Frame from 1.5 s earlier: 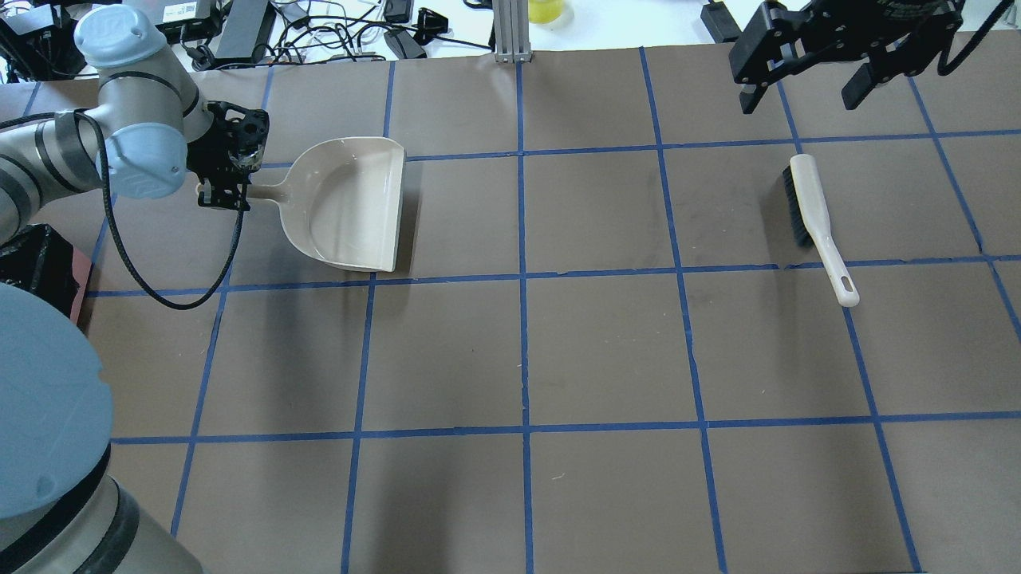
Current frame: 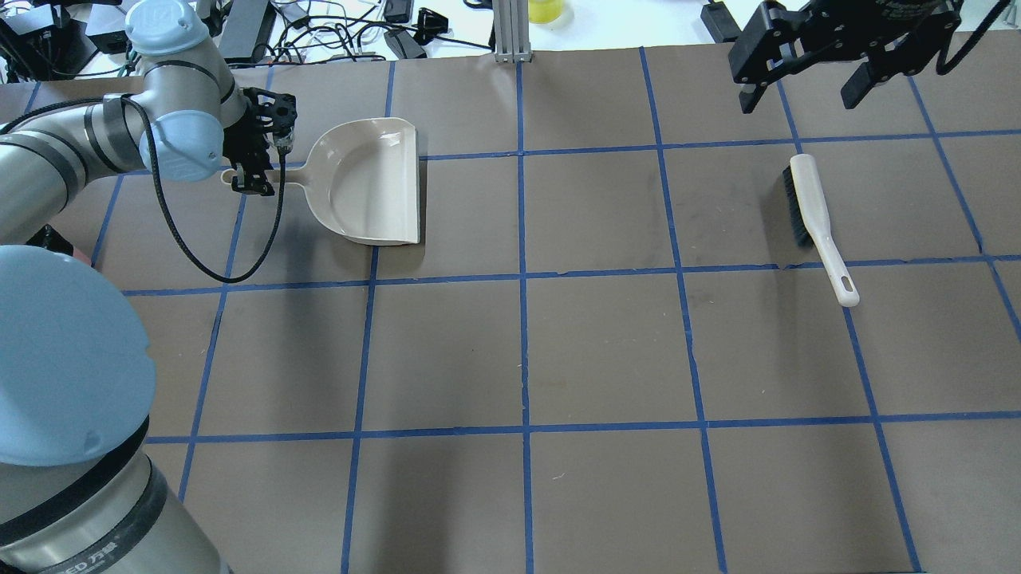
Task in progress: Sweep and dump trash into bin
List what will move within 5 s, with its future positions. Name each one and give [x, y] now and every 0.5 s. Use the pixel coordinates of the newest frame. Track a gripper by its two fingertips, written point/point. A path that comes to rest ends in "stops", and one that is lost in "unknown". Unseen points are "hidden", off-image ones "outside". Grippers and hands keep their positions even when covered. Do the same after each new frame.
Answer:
robot's left gripper: [270, 179]/[269, 195] [275, 182]/[274, 198] [279, 187]/[277, 203] [283, 179]/[279, 207] [276, 137]/[269, 171] [249, 74]/[248, 112] [218, 74]/[237, 109] [214, 93]/[258, 113] [217, 143]/[264, 155] [193, 126]/[265, 137] [194, 135]/[271, 140]

